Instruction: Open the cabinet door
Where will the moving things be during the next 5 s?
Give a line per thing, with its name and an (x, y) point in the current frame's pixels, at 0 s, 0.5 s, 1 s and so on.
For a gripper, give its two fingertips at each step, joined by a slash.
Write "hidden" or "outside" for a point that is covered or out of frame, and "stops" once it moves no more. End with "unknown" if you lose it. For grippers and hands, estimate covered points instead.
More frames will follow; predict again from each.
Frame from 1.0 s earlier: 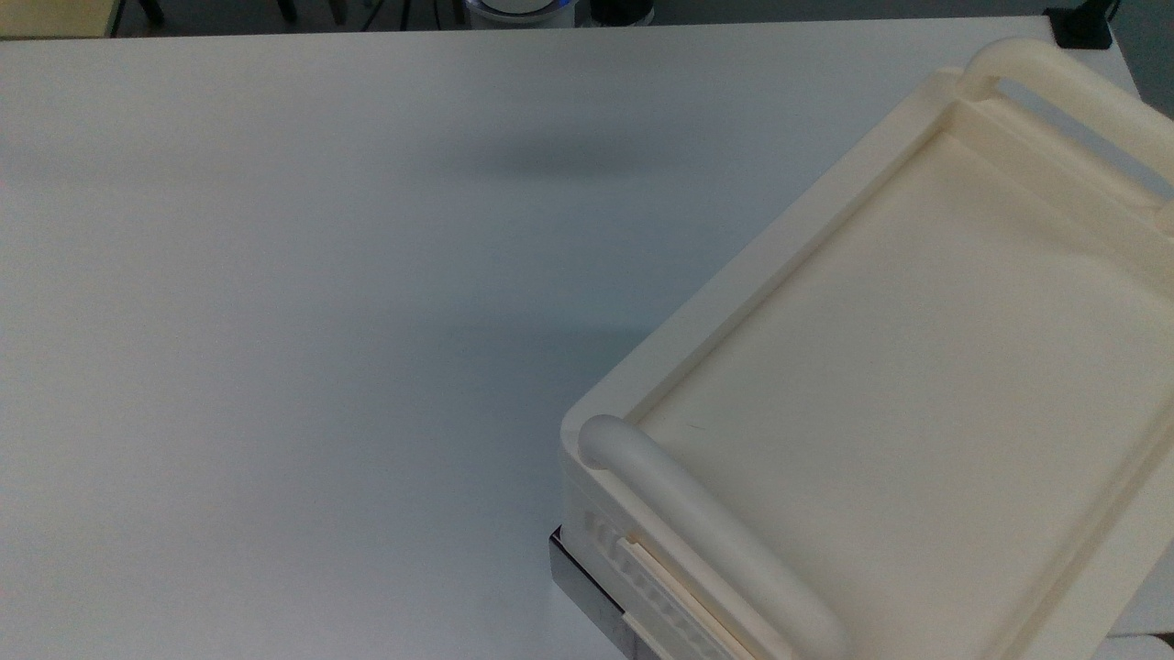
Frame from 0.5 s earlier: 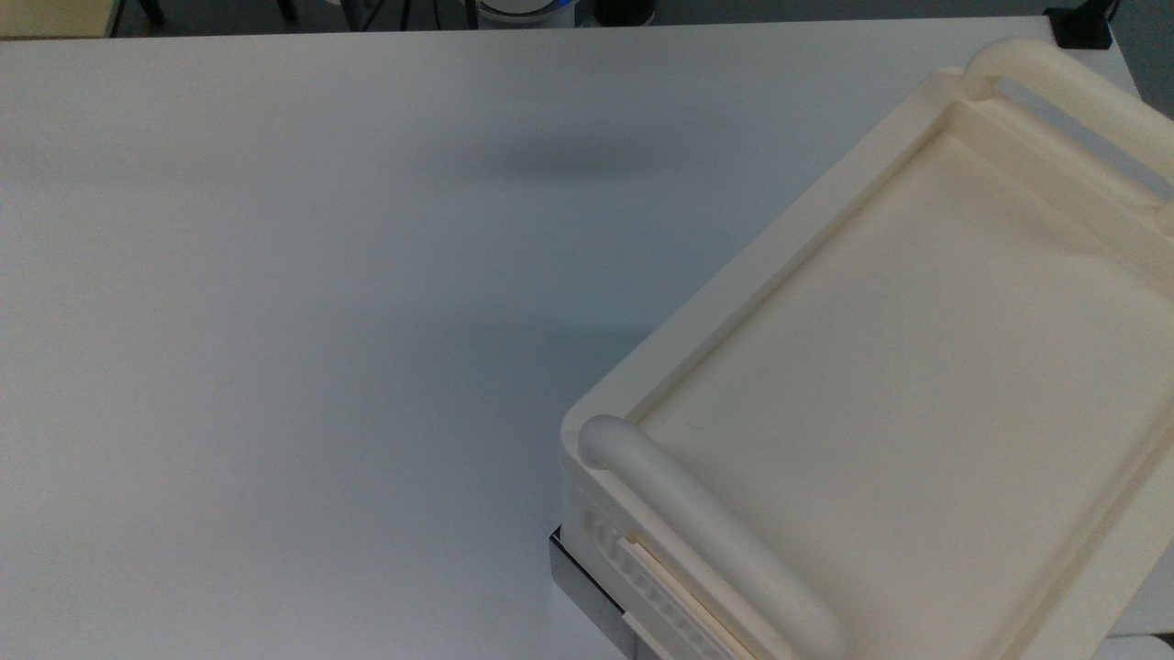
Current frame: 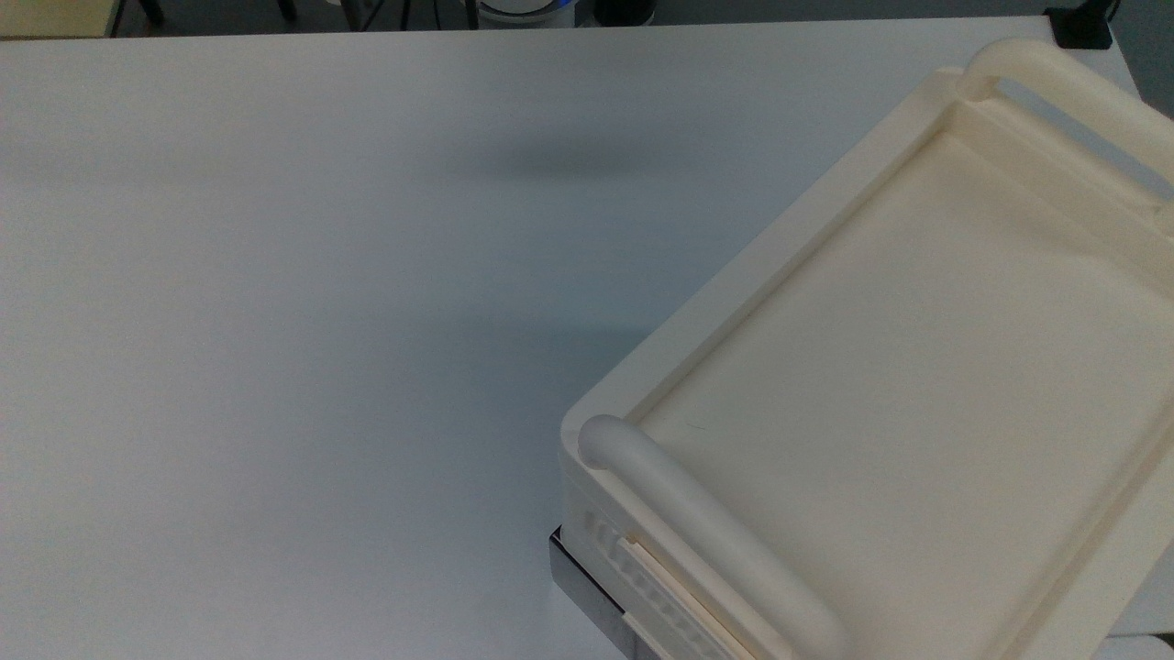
gripper: (366, 24)/(474, 22) (368, 26)/(477, 20) (390, 32)/(497, 6) (503, 20)/outside (621, 48)/(665, 18) (706, 129)/(725, 116) (724, 158)/(749, 139) (771, 163)/(798, 141) (801, 192)/(828, 169) (819, 198)/(845, 176) (830, 218)/(853, 199)

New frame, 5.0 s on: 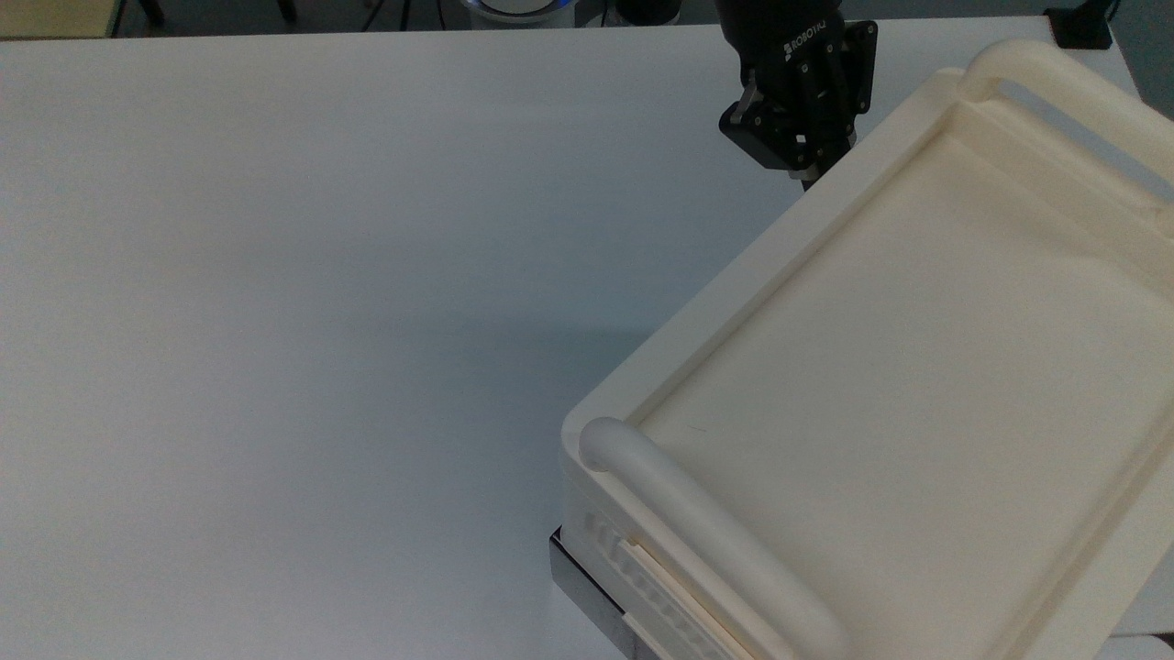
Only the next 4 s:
cream cabinet door with copper handle: hidden hidden (729, 286) (669, 250) (569, 253) (486, 296) (439, 336) (424, 353) (426, 351)
gripper: (830, 218)/(853, 199) (840, 211)/(853, 200) (801, 185)/(815, 174) (696, 138)/(711, 128) (448, 137)/(514, 108) (172, 126)/(291, 106) (62, 22)/(177, 17) outside outside

